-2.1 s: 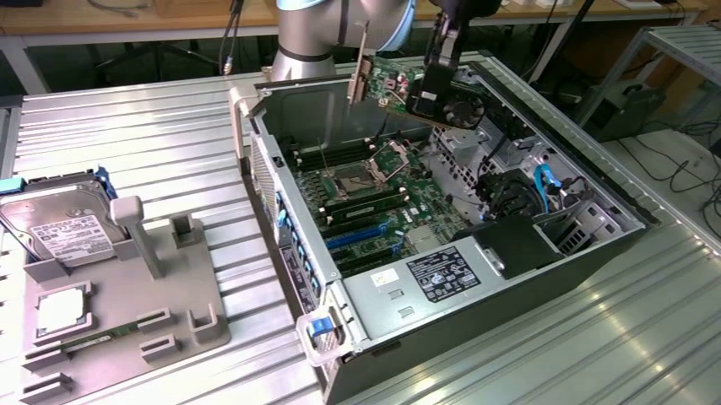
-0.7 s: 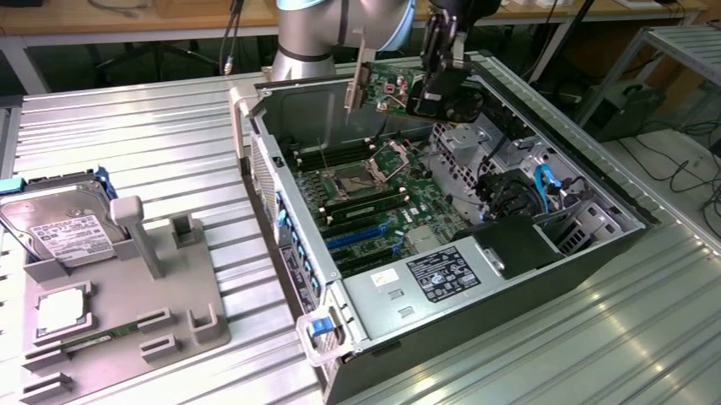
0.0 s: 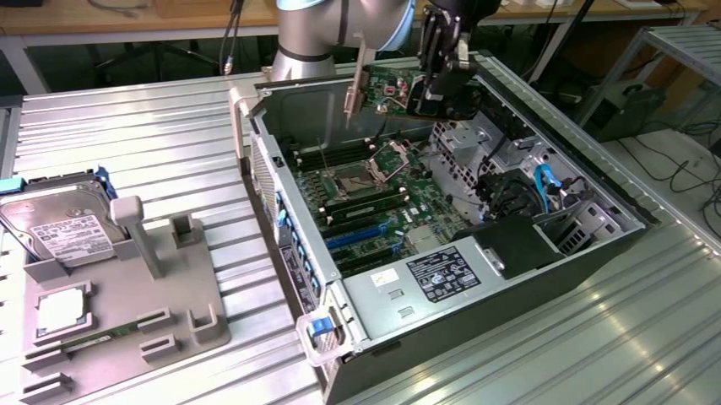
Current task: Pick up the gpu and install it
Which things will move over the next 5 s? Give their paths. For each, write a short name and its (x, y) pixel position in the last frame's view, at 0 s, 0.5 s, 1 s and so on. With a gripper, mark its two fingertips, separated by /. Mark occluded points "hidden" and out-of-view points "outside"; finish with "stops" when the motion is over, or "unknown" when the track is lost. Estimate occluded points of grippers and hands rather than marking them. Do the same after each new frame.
green graphics card: (411, 93) (410, 94) (410, 95) (410, 96) (409, 97) (409, 98) (409, 100) (408, 101) (407, 103) (404, 108) (399, 115)

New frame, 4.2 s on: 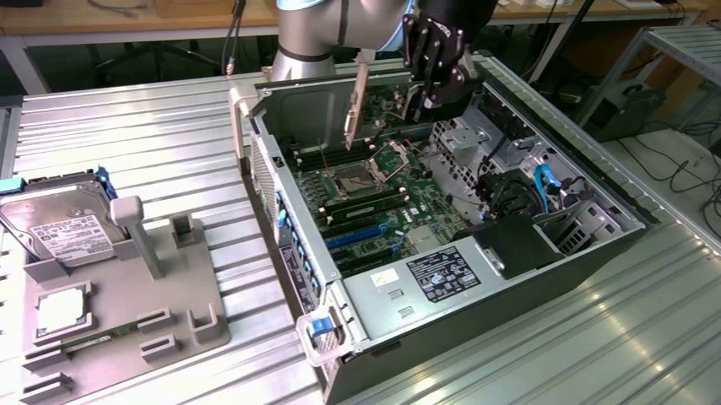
green graphics card: (407, 104) (402, 110) (397, 117) (392, 124) (387, 131) (383, 141) (381, 143) (381, 146) (380, 149) (379, 153) (378, 158)
gripper: (414, 108)/(421, 117) (413, 109)/(420, 118) (412, 110)/(419, 119) (395, 123)/(401, 133) (392, 133)/(398, 143) (388, 141)/(394, 152) (387, 146)/(392, 156) (387, 148)/(392, 159) (386, 151)/(391, 162) (385, 153)/(391, 164) (384, 157)/(389, 167)

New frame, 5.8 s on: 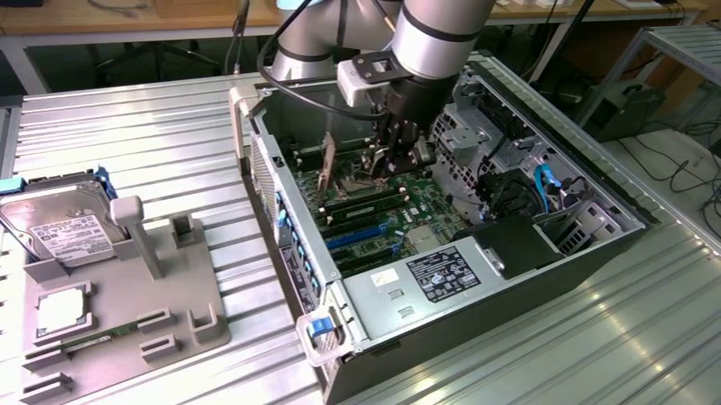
green graphics card: (375, 165) (378, 169) (377, 172) (375, 177) (374, 180) (373, 183) (371, 187) (370, 190) (370, 195) stops
gripper: (382, 164)/(387, 174) (384, 169)/(390, 179) (385, 173)/(391, 183) (382, 175)/(388, 185) (383, 179)/(388, 189) (380, 183)/(385, 193) (380, 187)/(385, 196) (377, 189)/(383, 199) (378, 192)/(383, 202) stops

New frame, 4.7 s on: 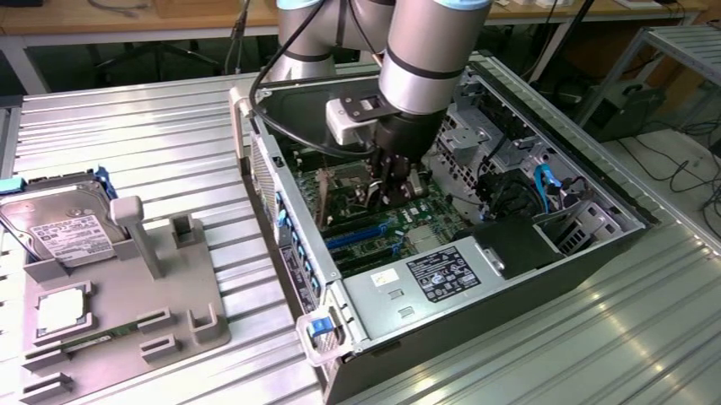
green graphics card: (367, 197) (365, 199) (363, 202) (362, 205) (361, 209) (359, 213) (357, 216) (356, 218) (354, 219) stops
gripper: (377, 195)/(382, 205) (375, 198)/(380, 208) (374, 201)/(379, 211) (370, 204)/(376, 215) (368, 210)/(373, 220) (367, 212)/(373, 222) (366, 214)/(371, 224) (364, 216)/(370, 226) (362, 218)/(368, 228) stops

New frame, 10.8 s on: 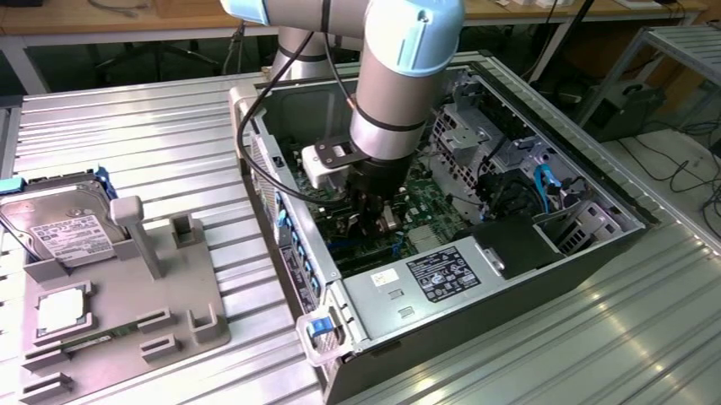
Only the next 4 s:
gripper: (357, 226)/(362, 235) (355, 228)/(360, 238) (355, 228)/(360, 238) (354, 228)/(360, 238) (354, 223)/(361, 237) (356, 213)/(364, 227) (358, 203)/(366, 217) (360, 203)/(366, 212) (363, 207)/(363, 208)

